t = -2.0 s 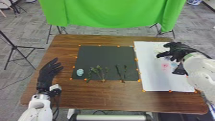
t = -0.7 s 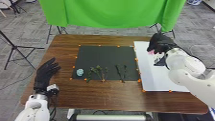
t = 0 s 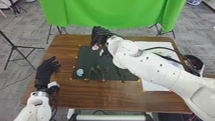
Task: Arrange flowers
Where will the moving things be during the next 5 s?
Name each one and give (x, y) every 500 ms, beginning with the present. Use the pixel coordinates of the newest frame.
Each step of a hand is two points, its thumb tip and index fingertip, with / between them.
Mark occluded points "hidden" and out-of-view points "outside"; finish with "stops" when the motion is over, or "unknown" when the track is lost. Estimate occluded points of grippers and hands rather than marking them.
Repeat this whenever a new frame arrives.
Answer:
pink flower: (95, 47) (90, 57) (87, 64) stops
small light blue flower: (175, 64) (175, 64) (175, 64) (175, 64) hidden hidden (175, 64) (175, 64) (175, 64) (175, 61) (176, 54)
left hand: (46, 62)/(55, 57) (51, 61)/(59, 56) (54, 60)/(62, 55) (54, 60)/(62, 55) (52, 62)/(60, 56) (51, 63)/(59, 58) stops
right hand: (93, 45)/(96, 44) (87, 56)/(90, 54) (84, 63)/(86, 59) (82, 63)/(84, 58) (86, 54)/(86, 41) (117, 36)/(121, 17) (158, 41)/(167, 27) (167, 56)/(177, 48) (168, 65)/(177, 59) (171, 65)/(177, 59) (174, 58)/(177, 52)

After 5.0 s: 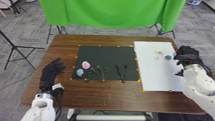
small light blue flower: (176, 54) (140, 54) (104, 53) (91, 58) (92, 64) (94, 62) (96, 63) (97, 63) stops
right hand: (174, 58)/(177, 52) (140, 57)/(140, 51) (105, 55)/(103, 50) (92, 59)/(89, 54) (94, 65)/(90, 59) (95, 64)/(91, 56) (104, 49)/(104, 37) (113, 34)/(117, 19) (145, 39)/(153, 28) (151, 48)/(158, 37) (154, 55)/(160, 46)

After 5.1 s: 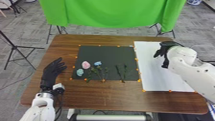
small white flower: (157, 57) (156, 57) (149, 46) (119, 47) (110, 60) (106, 63) (105, 65) stops
right hand: (154, 57)/(160, 48) (155, 60)/(155, 51) (149, 50)/(151, 44) (121, 50)/(121, 44) (112, 62)/(111, 56) (108, 66)/(107, 59) (103, 66)/(108, 53) (129, 37)/(134, 24) (147, 51)/(155, 40) (159, 60)/(167, 52) (162, 61)/(166, 54)

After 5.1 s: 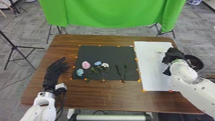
dark gray-blue flower: (167, 58) (143, 40) (123, 54) (118, 61) (118, 64) (118, 65) stops
large white flower: (159, 51) hidden hidden hidden hidden hidden hidden (159, 51) (159, 51) (157, 48) (151, 38)
right hand: (163, 62)/(166, 55) (141, 42)/(144, 37) (119, 55)/(121, 51) (115, 61)/(117, 57) (115, 63)/(117, 59) (125, 60)/(129, 54) (137, 55)/(143, 48) (150, 49)/(158, 41) (154, 54)/(157, 45) (155, 53)/(154, 45) (153, 42)/(152, 36)

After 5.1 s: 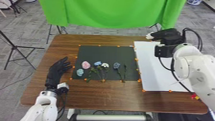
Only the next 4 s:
large white flower: (150, 36) (129, 59) (128, 64) (130, 68) (130, 70) stops
left hand: (59, 62)/(67, 57) (59, 62)/(67, 57) (59, 62)/(67, 57) (59, 62)/(67, 57) (59, 62)/(67, 57) (57, 62)/(65, 57) (46, 58)/(55, 52) (32, 52)/(40, 46) (23, 52)/(32, 46)
right hand: (152, 40)/(151, 34) (130, 63)/(130, 57) (130, 68)/(129, 63) (130, 72)/(130, 65) (132, 70)/(133, 62) (152, 51)/(146, 41) (175, 44)/(161, 34) (187, 49)/(171, 40) (184, 45)/(167, 36)

